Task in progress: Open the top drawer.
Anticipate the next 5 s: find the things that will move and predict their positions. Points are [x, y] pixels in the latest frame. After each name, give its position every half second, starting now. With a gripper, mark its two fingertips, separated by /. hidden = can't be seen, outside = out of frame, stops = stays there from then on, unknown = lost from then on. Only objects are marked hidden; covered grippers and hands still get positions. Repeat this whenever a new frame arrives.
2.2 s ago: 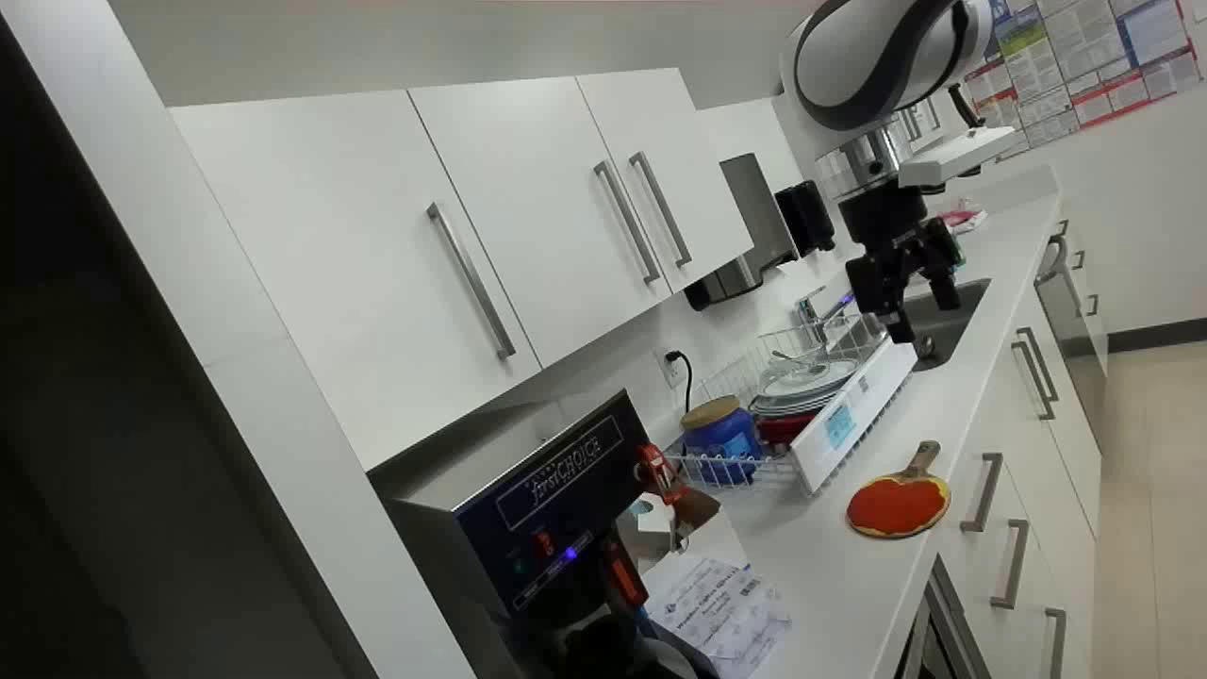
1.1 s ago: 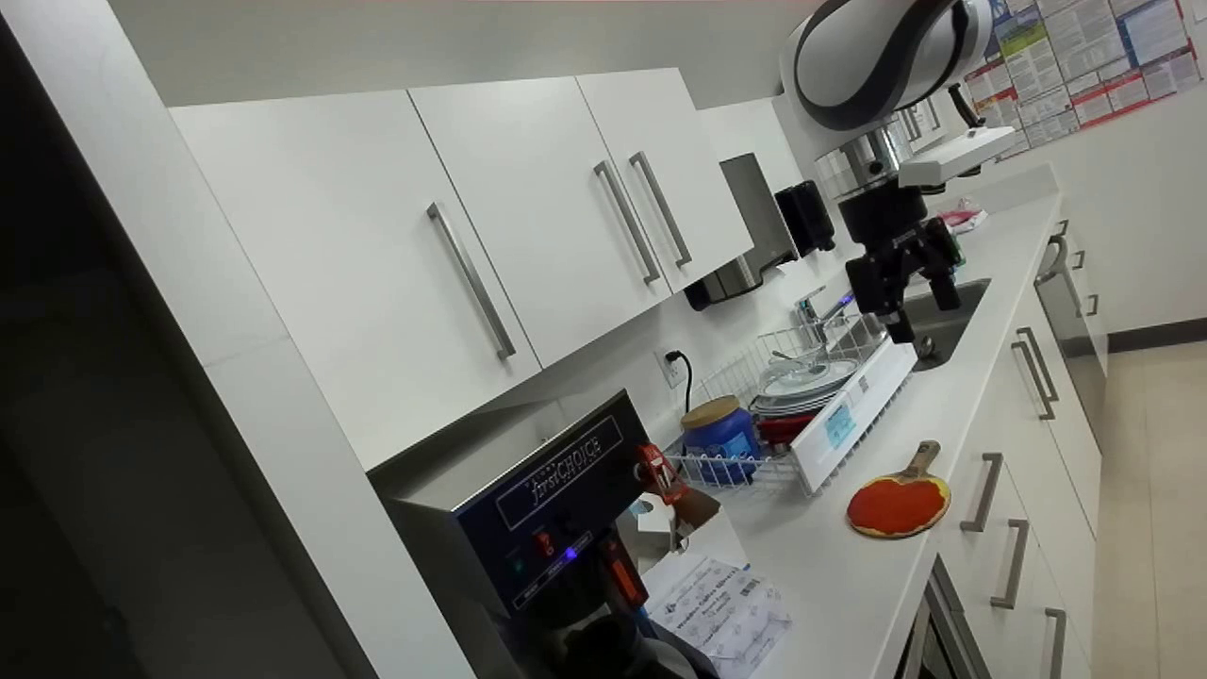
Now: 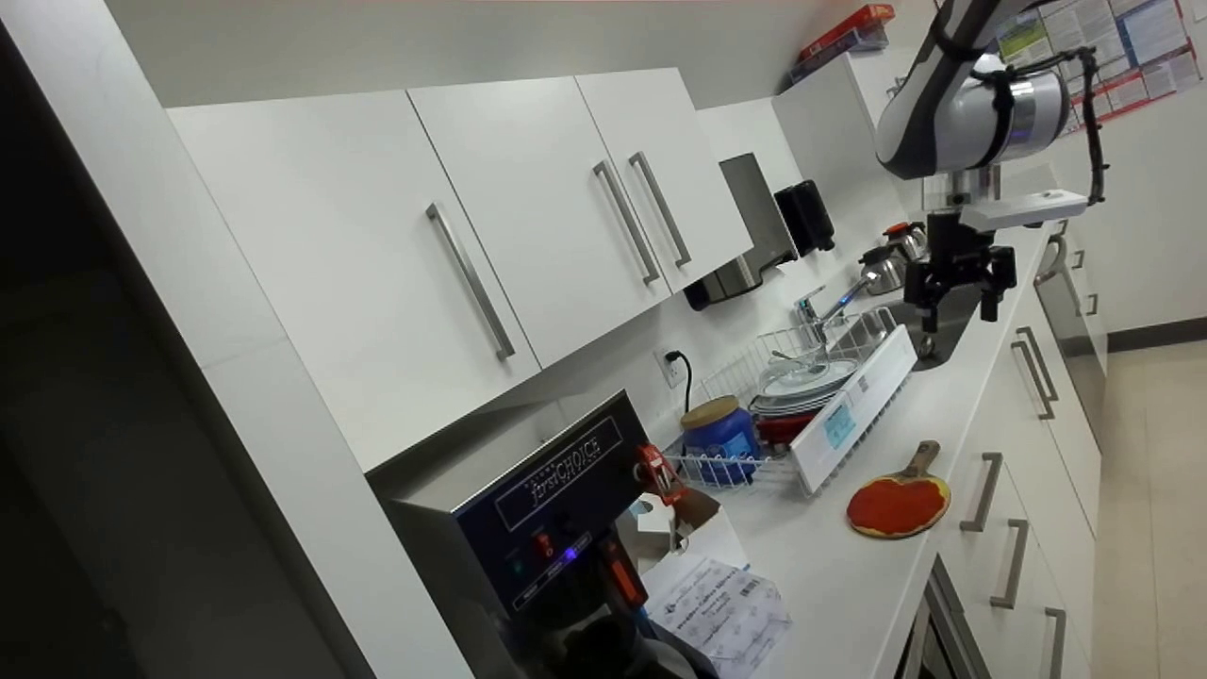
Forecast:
gripper: [984, 320]/[932, 331] [999, 339]/[946, 350] [999, 351]/[942, 352] [1033, 391]/[977, 378] [1061, 445]/[1005, 429] [1059, 450]/[1004, 435] [1073, 465]/[1023, 439] [1068, 489]/[1028, 457] [1060, 498]/[1022, 465] [1036, 511]/[1004, 475] [1018, 515]/[992, 478]

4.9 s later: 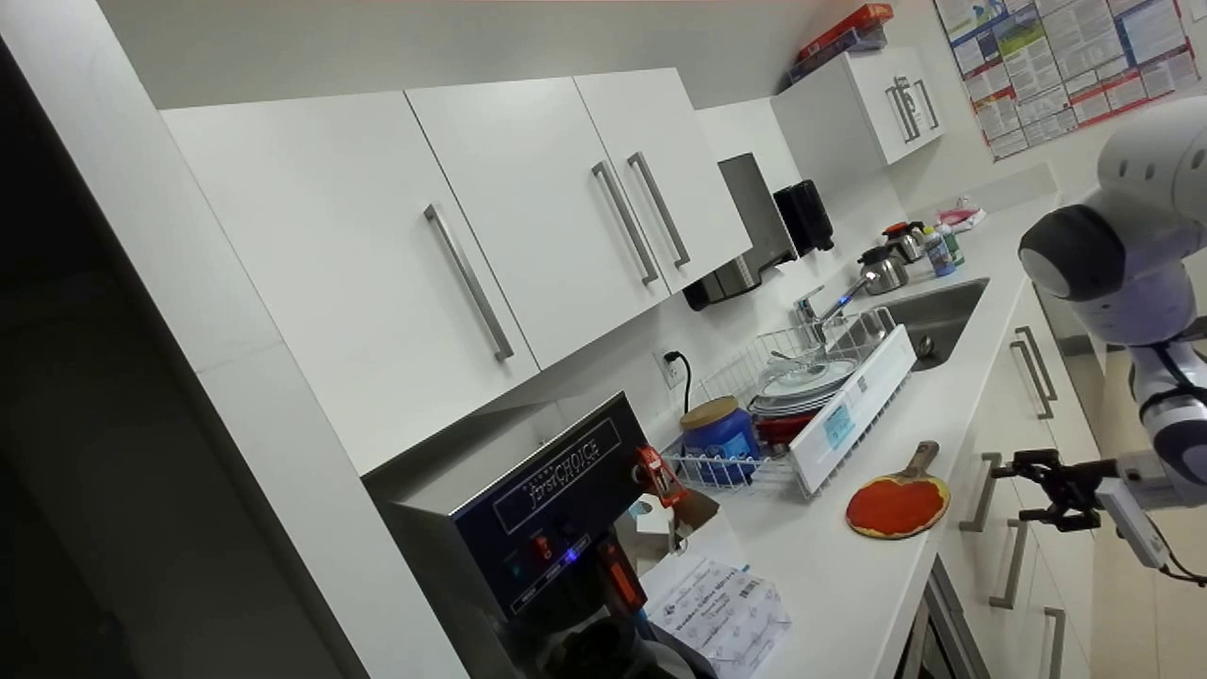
white-fronted wooden drawer: [977, 505] [977, 505] [978, 505] [979, 505] [981, 505] [1001, 505] [1022, 505] [1054, 507] [1070, 509] stops
gripper: [1022, 515]/[995, 477] [1004, 518]/[980, 481] [984, 517]/[968, 493] [976, 506]/[970, 496] [982, 502]/[979, 496] [1018, 503]/[1015, 496] [1069, 505]/[1067, 498] [1138, 507]/[1136, 500] [1176, 510]/[1172, 499] outside/[1196, 491] outside

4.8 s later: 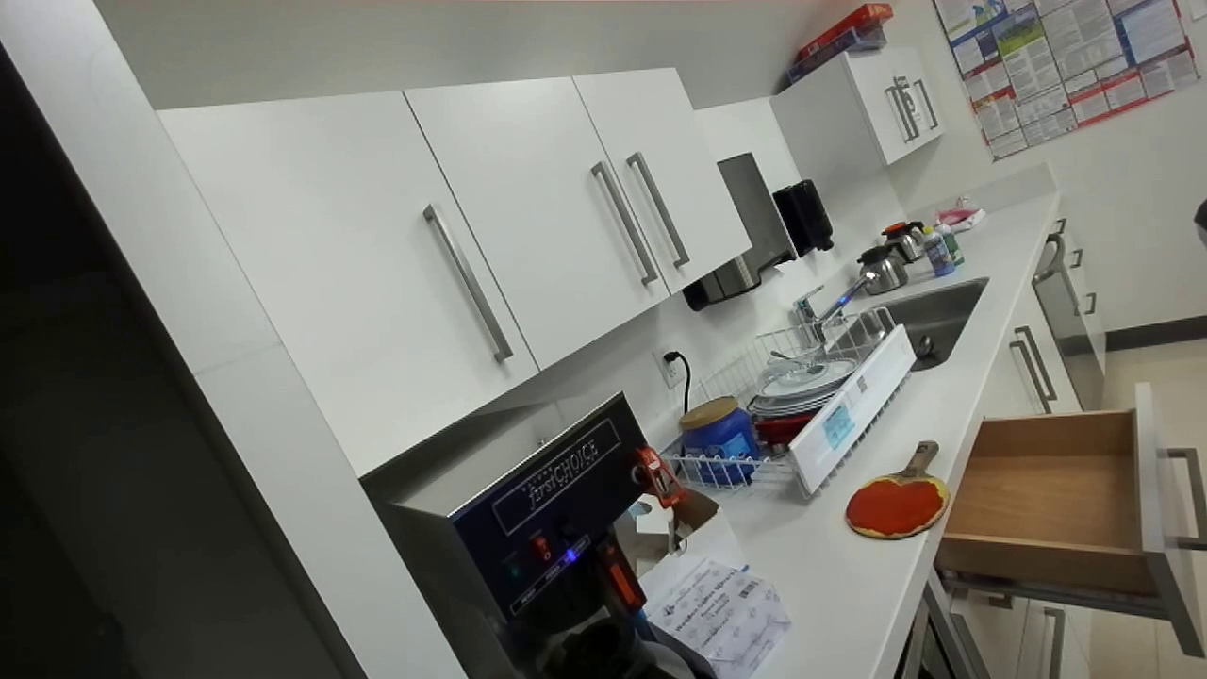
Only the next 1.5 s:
gripper: outside outside [1199, 408]/[1165, 367] [1138, 370]/[1090, 347]

